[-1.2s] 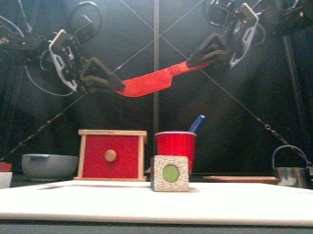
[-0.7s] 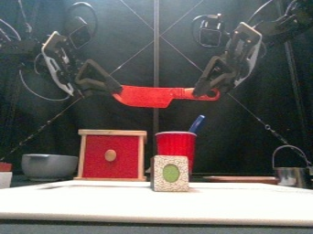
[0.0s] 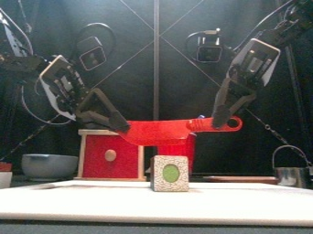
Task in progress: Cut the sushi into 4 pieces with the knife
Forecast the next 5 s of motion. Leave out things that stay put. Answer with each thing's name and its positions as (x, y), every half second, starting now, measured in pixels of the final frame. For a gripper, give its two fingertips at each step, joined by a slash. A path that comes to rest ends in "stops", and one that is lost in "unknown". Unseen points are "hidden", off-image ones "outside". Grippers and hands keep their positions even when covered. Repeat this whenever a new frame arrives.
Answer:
red plastic knife: (175, 130) (176, 138) (178, 145) (178, 167) (179, 167) (180, 161) (181, 128) (185, 137) (187, 159) (188, 171) (183, 162)
robot's left gripper: (118, 117)/(117, 116) (117, 128)/(116, 127) (115, 132)/(115, 131) (112, 148)/(112, 148) (113, 165)/(112, 165) (120, 147)/(120, 147) (116, 112)/(116, 111) (113, 128)/(113, 127) (109, 151)/(108, 150) (112, 172)/(111, 171) (116, 161)/(116, 161)
robot's right gripper: (213, 114)/(213, 115) (216, 129)/(216, 130) (217, 132)/(217, 132) (220, 152)/(220, 152) (221, 156)/(221, 157) (216, 142)/(215, 142) (223, 114)/(222, 115) (225, 124)/(224, 125) (228, 143)/(227, 143) (229, 157)/(228, 157) (220, 150)/(219, 150)

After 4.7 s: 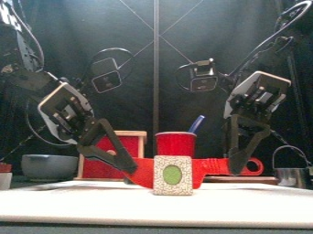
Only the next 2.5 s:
red plastic knife: (189, 171) (179, 154) (181, 129) (184, 152) (192, 170) (198, 173)
robot's left gripper: (115, 172)/(115, 172) (117, 142)/(117, 142) (112, 114)/(111, 113) (112, 127)/(111, 126) (108, 170)/(107, 170) (107, 170)/(107, 169)
robot's right gripper: (224, 156)/(224, 156) (214, 131)/(213, 132) (225, 112)/(224, 113) (230, 125)/(229, 126) (237, 156)/(236, 156) (244, 155)/(243, 156)

